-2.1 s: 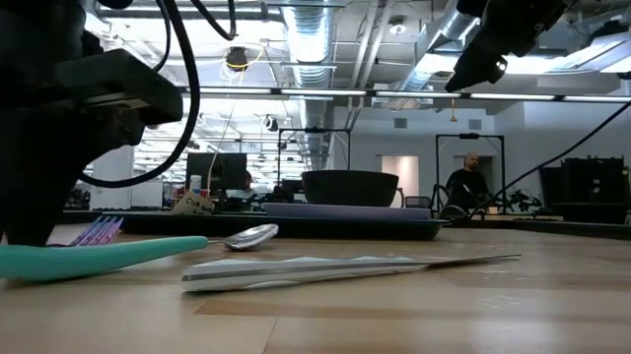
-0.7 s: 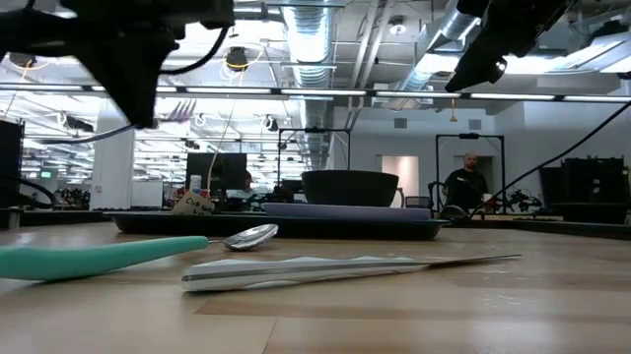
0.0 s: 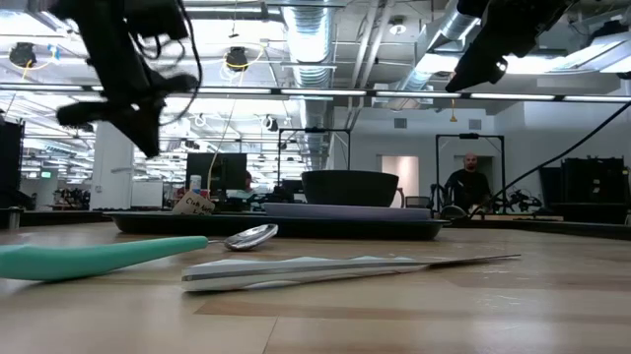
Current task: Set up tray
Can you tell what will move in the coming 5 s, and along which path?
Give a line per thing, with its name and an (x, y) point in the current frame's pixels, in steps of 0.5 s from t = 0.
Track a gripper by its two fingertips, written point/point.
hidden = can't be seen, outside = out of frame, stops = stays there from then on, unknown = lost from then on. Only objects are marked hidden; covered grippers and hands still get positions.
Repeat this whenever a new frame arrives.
iridescent purple fork: (147, 163) (172, 196) (184, 208) (184, 208) hidden hidden hidden hidden hidden hidden hidden
spoon with teal handle: (128, 253) (128, 253) (128, 253) (128, 253) (128, 253) (128, 253) (128, 253) (128, 253) (128, 253) (122, 251) (150, 195)
robot's left gripper: (156, 158)/(156, 158) (192, 201)/(192, 201) (186, 212)/(186, 212) (184, 212)/(188, 212) (222, 145)/(225, 143) (234, 96)/(236, 95) (184, 177)/(211, 159) (181, 208)/(209, 190) (162, 279)/(194, 269) (156, 281)/(161, 280) (169, 177)/(174, 175)
robot's right gripper: (455, 73)/(448, 90) (454, 73)/(448, 91) (449, 77)/(446, 95) (449, 77)/(446, 95) (449, 77)/(446, 95) (461, 89)/(457, 105) (469, 96)/(464, 111) stops

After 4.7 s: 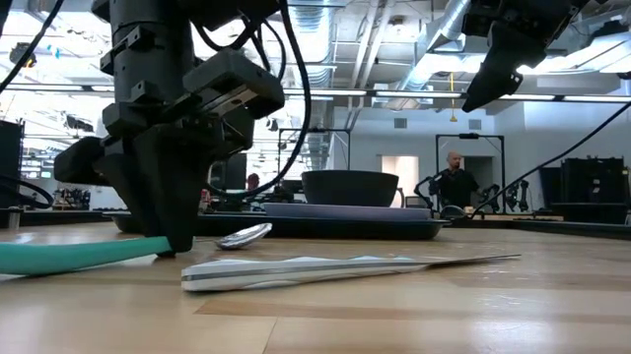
spoon with teal handle: (118, 250) (172, 158) (202, 162) (216, 200) (217, 207) (209, 207) hidden hidden hidden hidden hidden
robot's left gripper: (154, 265)/(159, 265) (195, 131)/(199, 129) (209, 164)/(211, 163) (216, 213)/(219, 213) (210, 214)/(213, 214) (203, 215)/(206, 215) (197, 207)/(213, 206) (275, 86)/(286, 71) (291, 134)/(305, 110) (315, 172)/(349, 129) (314, 195)/(349, 169)
robot's right gripper: (469, 95)/(464, 110) (469, 96)/(464, 110) (469, 96)/(464, 110) (445, 78)/(440, 91) (433, 76)/(432, 86) (432, 76)/(432, 86) (434, 78)/(433, 87) (440, 85)/(438, 93) (440, 85)/(438, 93) (445, 91)/(443, 98) (451, 96)/(447, 102)

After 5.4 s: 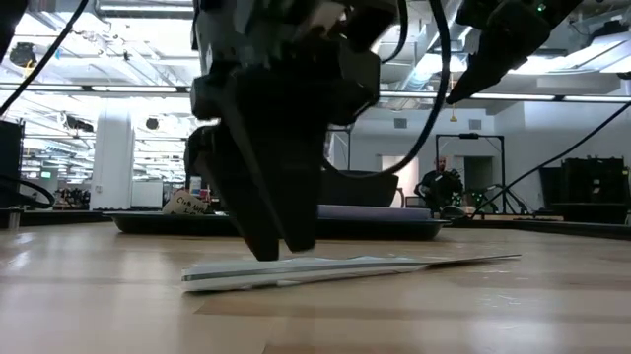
knife with white handle: (335, 269) (335, 269) (335, 269) (334, 265) (328, 262) (299, 237) (256, 198) (213, 159) (211, 192) (217, 211) hidden
robot's left gripper: (275, 251)/(306, 239) (271, 271)/(305, 262) (268, 288)/(300, 291) (273, 289)/(289, 292) (268, 291)/(272, 291) (233, 181)/(237, 180) (204, 105)/(208, 104) (214, 161)/(218, 161) (220, 190)/(223, 189) (214, 221)/(217, 220) (206, 217)/(228, 212)
robot's right gripper: (451, 96)/(447, 102) (452, 97)/(449, 103) (452, 97)/(449, 103) (452, 97)/(448, 103) (452, 97)/(448, 103) (452, 97)/(449, 104) (455, 100)/(451, 106) (460, 104)/(456, 110) stops

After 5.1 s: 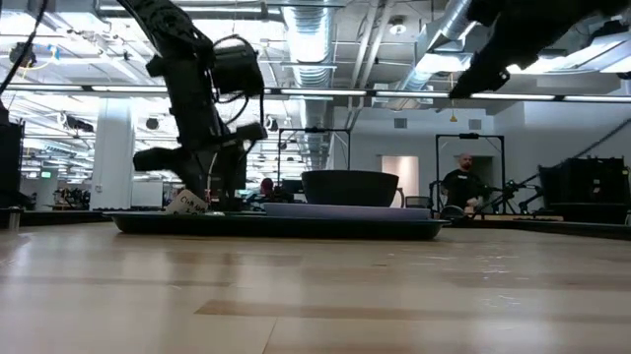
robot's left gripper: (209, 209)/(232, 203) (231, 132)/(248, 119) (233, 76)/(246, 60) (233, 69)/(245, 53) (235, 67)/(246, 51) (240, 61)/(250, 42) (205, 95)/(206, 78) (137, 117)/(115, 95) (129, 63)/(100, 43) (140, 41)/(114, 20) (135, 69)/(108, 49)
robot's right gripper: (459, 90)/(451, 101) (472, 22)/(456, 52) (503, 15)/(484, 42) (503, 36)/(487, 56) (488, 90)/(480, 102) (486, 95)/(480, 107) stops

